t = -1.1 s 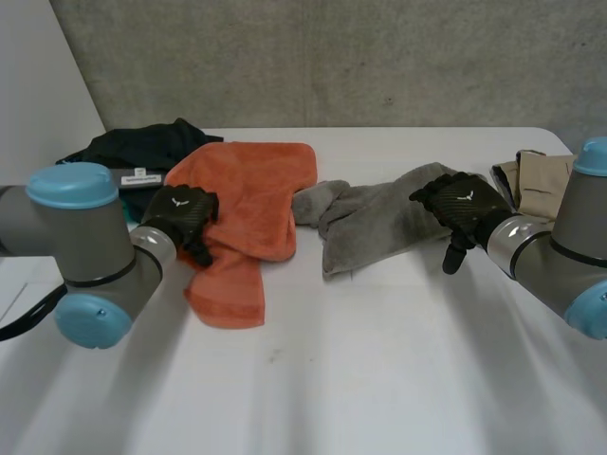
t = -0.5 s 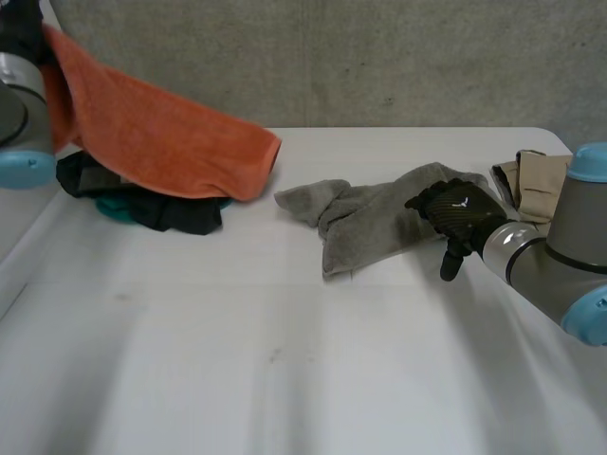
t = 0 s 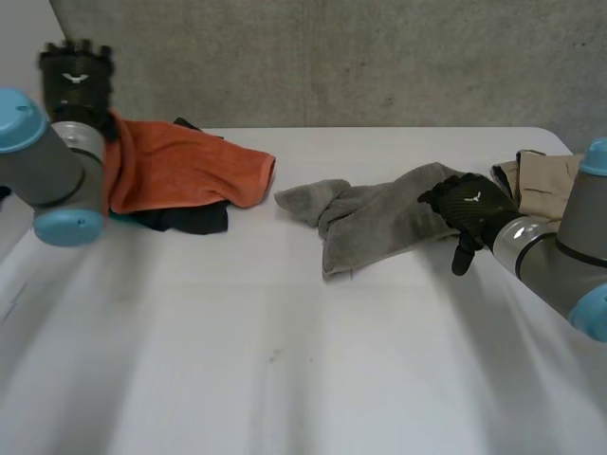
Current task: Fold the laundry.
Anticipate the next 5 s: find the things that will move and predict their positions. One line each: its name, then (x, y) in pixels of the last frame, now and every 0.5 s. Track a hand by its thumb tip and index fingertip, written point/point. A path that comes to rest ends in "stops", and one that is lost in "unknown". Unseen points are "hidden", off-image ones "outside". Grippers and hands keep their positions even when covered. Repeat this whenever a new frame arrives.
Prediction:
gray towel: (379, 214) (379, 214) (375, 215) (369, 216) (369, 221) (378, 230) (413, 256) (396, 265) (379, 262) (366, 185) (336, 122)
left robot hand: (114, 136)/(106, 49) (302, 254)/(320, 185) (324, 253)/(345, 202) (305, 222)/(321, 190) (275, 199)/(289, 178) (228, 189)/(242, 167) (231, 246)/(247, 196) (278, 293)/(291, 236) (267, 267)/(277, 244) (200, 159)/(209, 133) (197, 128)/(204, 101)
right robot hand: (458, 272)/(419, 199) (465, 280)/(427, 207) (457, 276)/(435, 201) (446, 268)/(442, 192) (446, 248)/(451, 182) (464, 209)/(462, 171) (469, 210)/(451, 184) (443, 207)/(420, 179) (445, 213)/(421, 182) (475, 179)/(458, 153) (473, 144)/(445, 102)

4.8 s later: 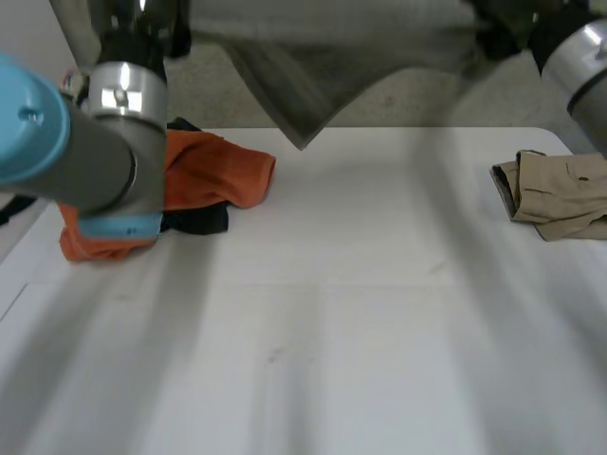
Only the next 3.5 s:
gray towel: (327, 42) (349, 243) (340, 237) (329, 227) (339, 235) (377, 275) (365, 101) (344, 156)
left robot hand: (182, 49)/(188, 24) (218, 246)/(228, 216) (203, 222)/(213, 195) (188, 209)/(197, 183) (181, 230)/(191, 202) (164, 296)/(180, 267) outside (172, 186)/(184, 163)
right robot hand: (485, 48)/(473, 19) (456, 286)/(402, 227) (460, 296)/(425, 245) (460, 289)/(437, 247) (490, 247)/(475, 221) (576, 304)/(549, 287) outside (543, 178)/(527, 155)

